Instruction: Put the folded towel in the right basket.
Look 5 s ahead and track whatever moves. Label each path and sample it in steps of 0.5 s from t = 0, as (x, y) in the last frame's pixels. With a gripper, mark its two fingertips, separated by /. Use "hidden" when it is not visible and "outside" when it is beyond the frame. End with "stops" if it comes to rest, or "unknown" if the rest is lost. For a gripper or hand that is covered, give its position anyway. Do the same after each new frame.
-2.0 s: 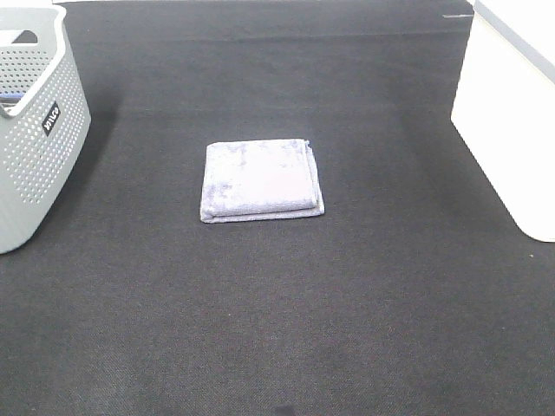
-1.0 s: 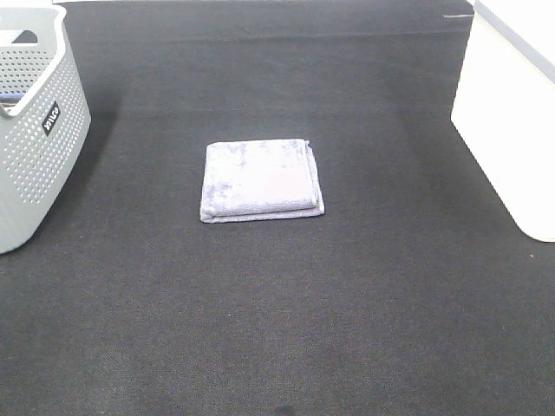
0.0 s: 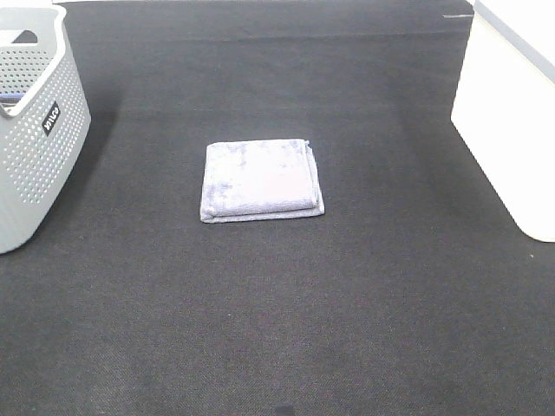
black robot gripper: outside outside outside outside outside outside outside (343, 79)/(392, 87) (323, 122)/(368, 132) (306, 159)/(346, 173) (296, 170)/(333, 184)

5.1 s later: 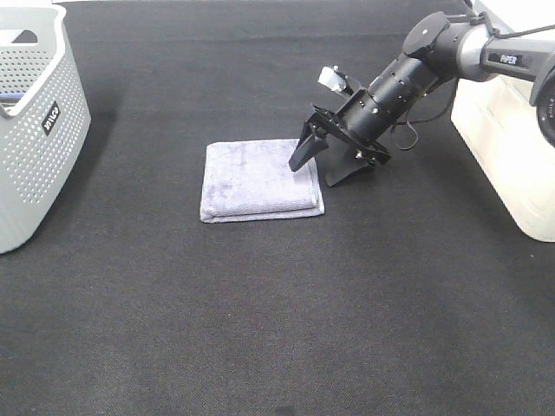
folded lavender towel: (261, 179) (261, 179) (269, 162) (324, 75) (437, 22) (540, 21) hidden hidden hidden hidden hidden
black robot gripper: (293, 170)/(330, 185) (286, 179)/(305, 179) (293, 148)/(304, 146) (316, 50)/(323, 49) outside outside outside outside outside outside outside

